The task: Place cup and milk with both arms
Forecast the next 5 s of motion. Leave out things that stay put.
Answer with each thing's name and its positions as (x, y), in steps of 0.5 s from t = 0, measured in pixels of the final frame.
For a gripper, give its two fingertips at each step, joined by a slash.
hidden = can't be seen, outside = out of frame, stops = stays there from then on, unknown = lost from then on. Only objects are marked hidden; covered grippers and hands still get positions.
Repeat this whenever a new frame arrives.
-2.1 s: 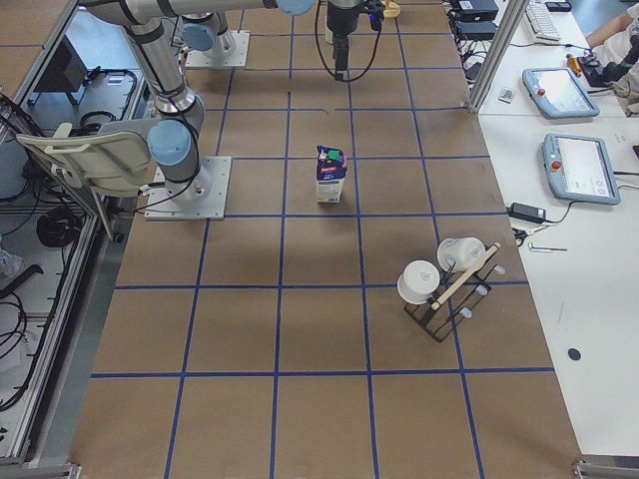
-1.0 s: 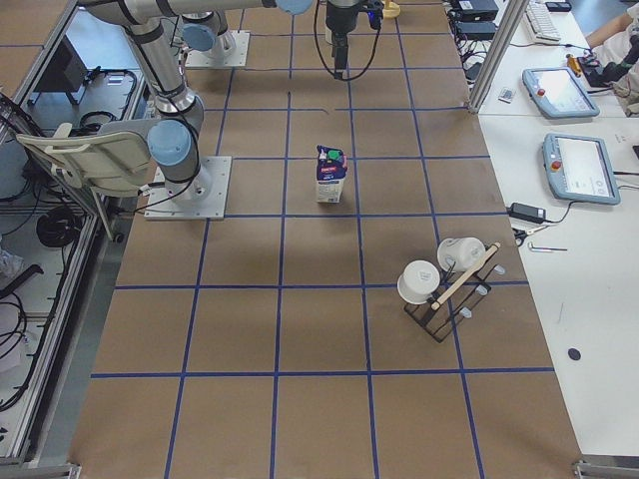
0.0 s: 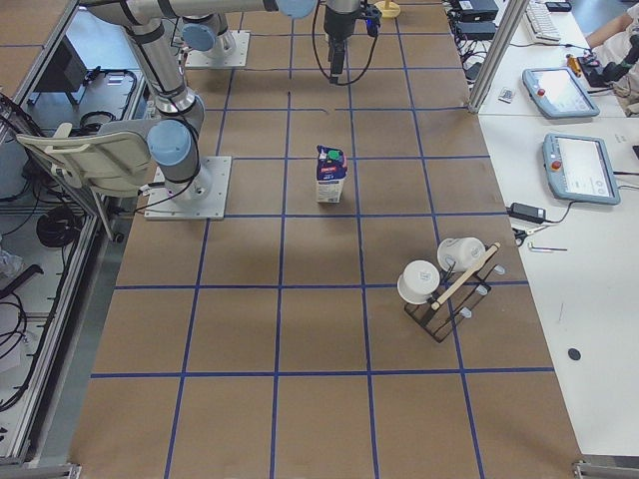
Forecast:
white cup: (334, 28) (334, 28) (334, 28) (334, 28) (334, 28) (334, 28) (334, 28) (337, 26) (344, 20) (348, 34) (350, 50)
left gripper: (333, 83)/(335, 77) (336, 94)/(339, 88) (340, 112)/(343, 105) (344, 144)/(348, 137) (347, 161)/(351, 154) (348, 167)/(353, 160) (340, 168)/(344, 159) (334, 168)/(337, 159) (334, 167)/(335, 159) stops
right gripper: outside outside outside outside outside (338, 22)/(339, 16) (336, 26)/(337, 20) (338, 26)/(339, 19) (345, 19)/(346, 14) (350, 34)/(351, 29) (356, 60)/(357, 55)

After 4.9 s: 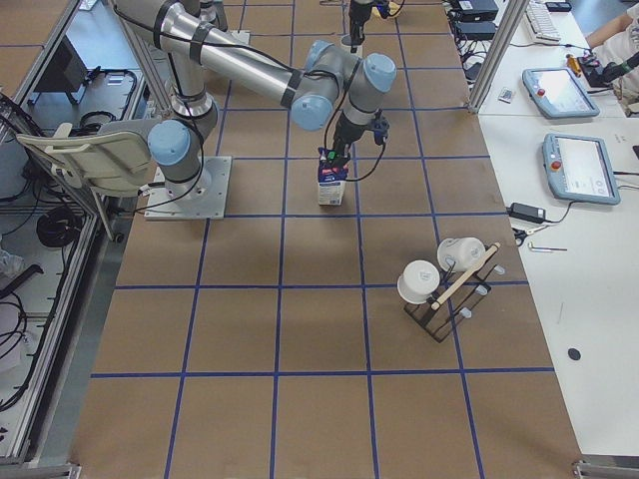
blue and white milk carton: (332, 178) (341, 173) (348, 159) (355, 145) (359, 137) (365, 130) (375, 122) (384, 115) (383, 112) (381, 109) (380, 108)
white cup: (350, 50) hidden hidden (377, 101) stops
left gripper: (336, 167)/(335, 161) (344, 161)/(344, 155) (351, 146)/(351, 141) (357, 130)/(357, 126) (361, 122)/(361, 117) (367, 114)/(367, 109) (377, 106)/(377, 101) (386, 99)/(386, 94) (386, 96)/(386, 91) (384, 95)/(384, 88) (382, 92)/(383, 85)
right gripper: (353, 52)/(354, 47) (364, 79)/(365, 74) (373, 91)/(373, 86) (380, 99)/(380, 94) (380, 97)/(380, 92) (381, 93)/(381, 88) (383, 83)/(383, 78) (384, 74)/(385, 68) outside outside outside

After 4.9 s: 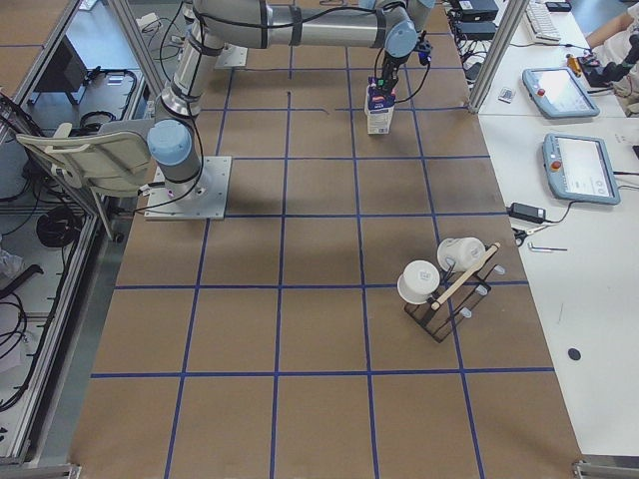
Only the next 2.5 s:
left gripper: (382, 94)/(383, 87) (381, 86)/(383, 79) (380, 79)/(382, 72) (376, 73)/(379, 66) (362, 74)/(365, 67) (348, 76)/(351, 69)

